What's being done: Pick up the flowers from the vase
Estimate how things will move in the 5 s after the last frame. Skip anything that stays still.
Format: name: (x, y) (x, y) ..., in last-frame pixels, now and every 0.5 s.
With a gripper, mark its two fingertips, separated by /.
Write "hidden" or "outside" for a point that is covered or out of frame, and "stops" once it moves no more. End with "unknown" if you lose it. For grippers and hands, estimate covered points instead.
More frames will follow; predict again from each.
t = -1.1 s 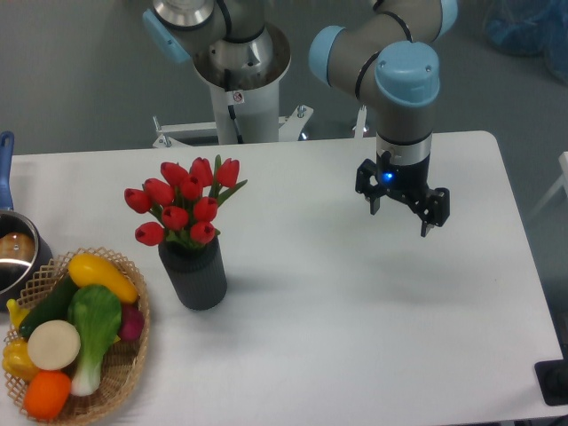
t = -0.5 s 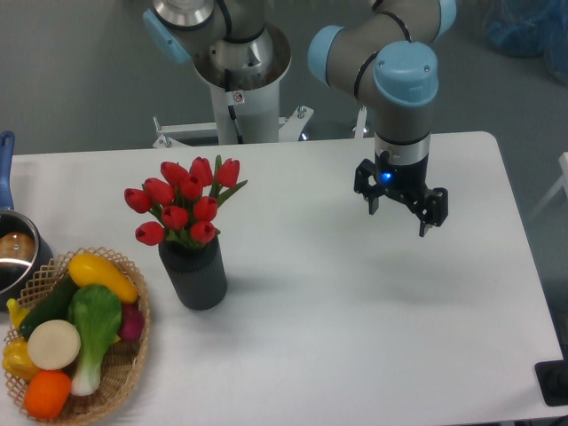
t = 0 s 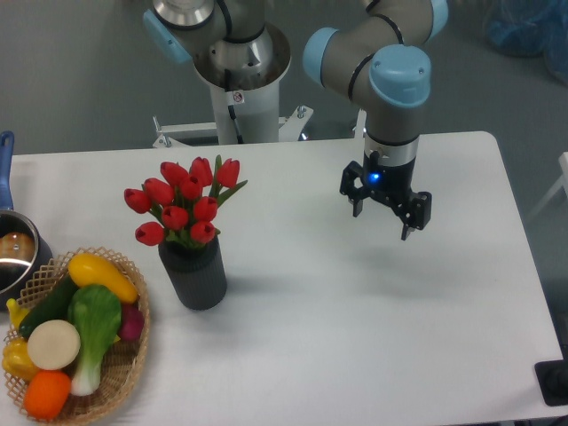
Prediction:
red tulip bouquet: (186, 210) (186, 210) (186, 210) (185, 210) (183, 210) (182, 210) (181, 210) (178, 215) (177, 216) (178, 204) (181, 190)
gripper: (402, 237)/(357, 216) (368, 246)/(325, 222) (324, 256)/(282, 227) (290, 259)/(249, 225) (273, 263)/(233, 225) (257, 256)/(219, 218) (238, 248)/(202, 209) (209, 249)/(180, 213) (191, 235)/(188, 232) (188, 221)/(188, 221) (190, 211)/(190, 211)

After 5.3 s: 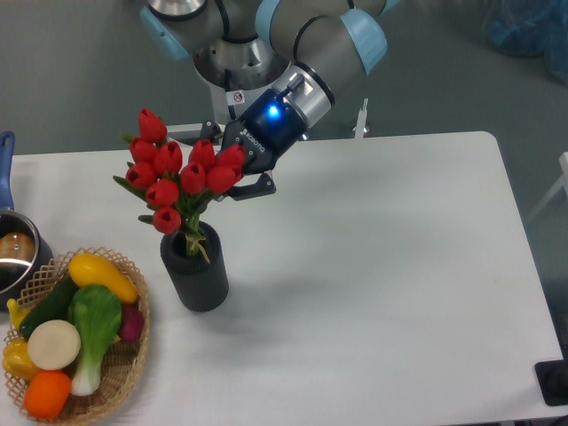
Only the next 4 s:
red tulip bouquet: (183, 182) (188, 173) (195, 165) (206, 160) (220, 155) (288, 178) (347, 196) (385, 219) (391, 228)
gripper: (193, 203)/(193, 203) (196, 194)/(196, 194) (203, 187)/(203, 187) (214, 182)/(214, 182) (227, 178)/(227, 178) (304, 193)/(304, 193) (369, 197)/(369, 197) (408, 216)/(408, 216) (409, 219)/(409, 219)

